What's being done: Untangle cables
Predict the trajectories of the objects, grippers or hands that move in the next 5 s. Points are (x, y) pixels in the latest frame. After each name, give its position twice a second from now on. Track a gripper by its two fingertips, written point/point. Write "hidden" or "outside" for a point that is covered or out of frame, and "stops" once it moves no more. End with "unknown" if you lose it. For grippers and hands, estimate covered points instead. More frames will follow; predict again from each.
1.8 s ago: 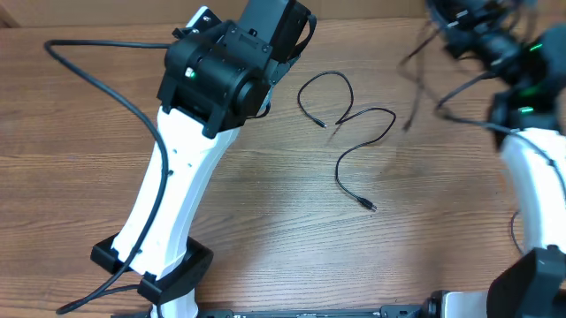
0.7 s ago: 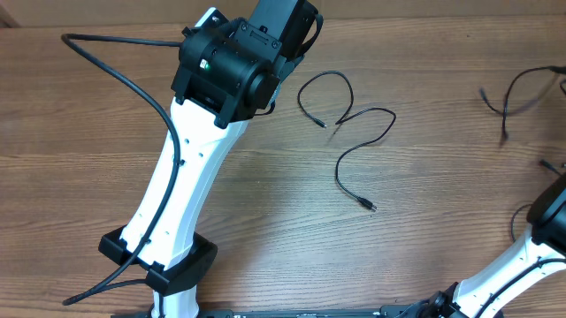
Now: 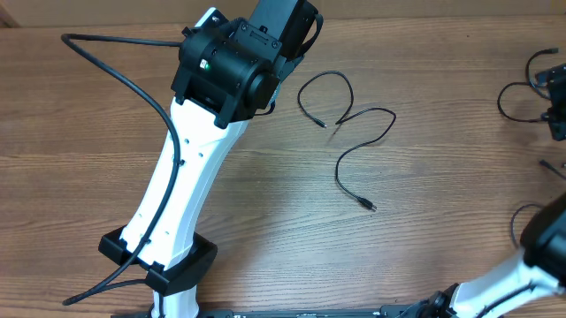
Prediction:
robot's right gripper: (539, 77)/(553, 117) (522, 113)/(541, 160) (500, 153)/(526, 200) (499, 169)/(532, 212) (496, 167)/(528, 210) (503, 158)/(535, 200) (481, 149)/(501, 189) (408, 169)/(423, 195) (360, 183)/(382, 199) (360, 184)/(383, 200) (365, 182)/(391, 199)

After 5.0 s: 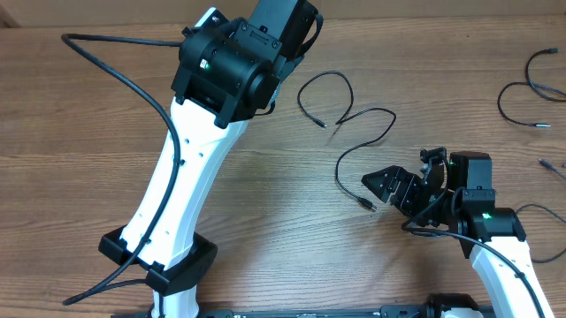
long black cable: (351, 133) (351, 133) (351, 133) (351, 133) (351, 133) (349, 126) (411, 58) (430, 74) (427, 81) stops
robot's left gripper: (234, 97)/(273, 53) (236, 98)/(275, 55) (232, 94)/(271, 51) (206, 83)/(254, 49) (135, 91)/(181, 62) (152, 126)/(194, 106) (154, 133)/(196, 114) stops
robot's right gripper: (365, 182)/(391, 199) (366, 182)/(393, 199) (372, 171)/(402, 185) (341, 137)/(372, 146) (331, 104)/(356, 114) (347, 95)/(347, 95) outside (471, 31)/(471, 31) (465, 61)/(503, 78) (457, 123)/(494, 155) (435, 163)/(472, 199)

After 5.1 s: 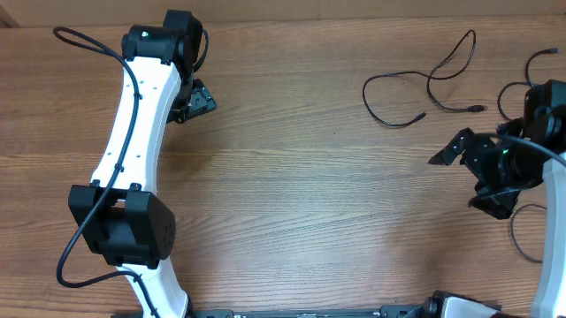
robot's right gripper: (431, 167)/(469, 203) (406, 177)/(449, 203) (402, 205)/(441, 230) (399, 211)/(436, 237) (406, 228)/(445, 253) (418, 232)/(458, 256) (423, 204)/(463, 223) (418, 191)/(458, 198) (419, 185)/(459, 183) (416, 176)/(455, 171) (409, 176)/(446, 173)

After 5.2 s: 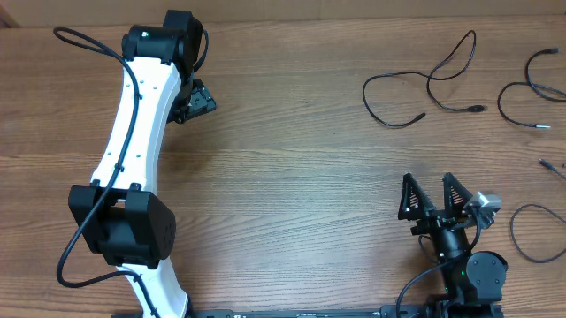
robot's left gripper: (154, 133)/(196, 114) (154, 133)/(196, 114) (154, 133)/(196, 114) (154, 133)/(196, 114) (154, 133)/(196, 114) (155, 130)/(197, 111) (161, 104)/(205, 88) (125, 122)/(179, 104) (113, 194)/(167, 178) (121, 228)/(174, 211) (107, 256)/(160, 237)
robot's right gripper: (408, 176)/(445, 176) (403, 180)/(446, 177) (408, 179)/(453, 177) stops

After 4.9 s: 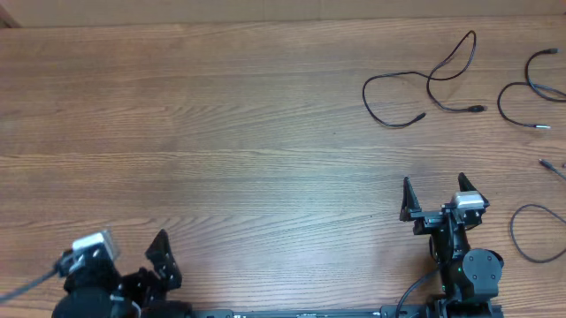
robot's left gripper: (109, 250)/(163, 232) (102, 274)/(156, 256) (94, 291)/(147, 270) (92, 292)/(145, 270) (93, 291)/(146, 270) (89, 281)/(142, 261) (104, 203)/(151, 185) (129, 186)/(175, 174) (139, 190)/(186, 184) stops

